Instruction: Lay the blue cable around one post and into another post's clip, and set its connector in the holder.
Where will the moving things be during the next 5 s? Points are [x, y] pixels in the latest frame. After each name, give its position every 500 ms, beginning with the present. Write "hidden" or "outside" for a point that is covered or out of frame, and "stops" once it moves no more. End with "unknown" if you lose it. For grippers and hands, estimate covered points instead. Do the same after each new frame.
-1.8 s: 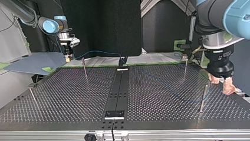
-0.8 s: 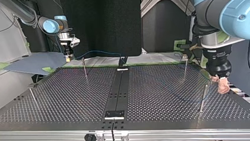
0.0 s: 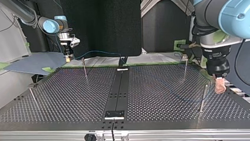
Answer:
robot's left gripper: [219, 79] [219, 79] [219, 79] [219, 79] [218, 79] [213, 76] [186, 68] [166, 58] [150, 45] [136, 38] [123, 33]

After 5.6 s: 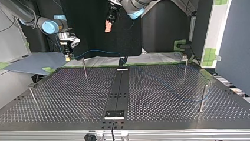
robot's left gripper: [108, 25] [95, 27] [94, 38] [89, 42] [88, 43] [93, 42] [96, 40] [94, 42] [94, 47] [95, 49] [94, 53]

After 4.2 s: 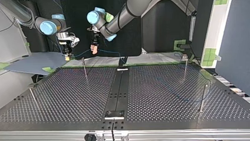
robot's left gripper: [94, 49] [94, 52] [95, 53] [95, 54] [96, 56] [96, 57] [97, 58] [98, 59] [97, 59] [98, 61] [99, 62]
robot's right gripper: [69, 57] [68, 57] [65, 56] [62, 57] [59, 57] [60, 57] [60, 59] [59, 60] [60, 59] [61, 59] [60, 62]

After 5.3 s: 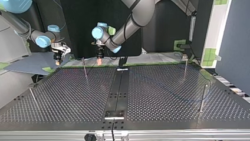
robot's left gripper: [100, 62] [99, 62] [100, 62] [102, 66] [99, 63] [97, 59] [99, 52] [95, 53] stops

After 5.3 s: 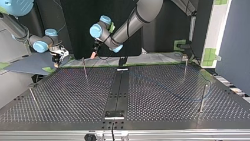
robot's left gripper: [95, 54] [95, 54] [98, 56] [99, 58] [102, 59] [109, 59] [115, 57] [127, 58] [146, 55] [158, 52] [168, 48]

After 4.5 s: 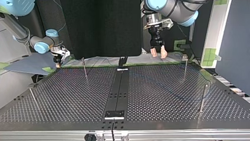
robot's left gripper: [158, 52] [168, 48] [181, 58] [196, 67] [208, 70] [218, 76] [210, 79] [211, 80] [208, 87] [213, 94] [212, 93]

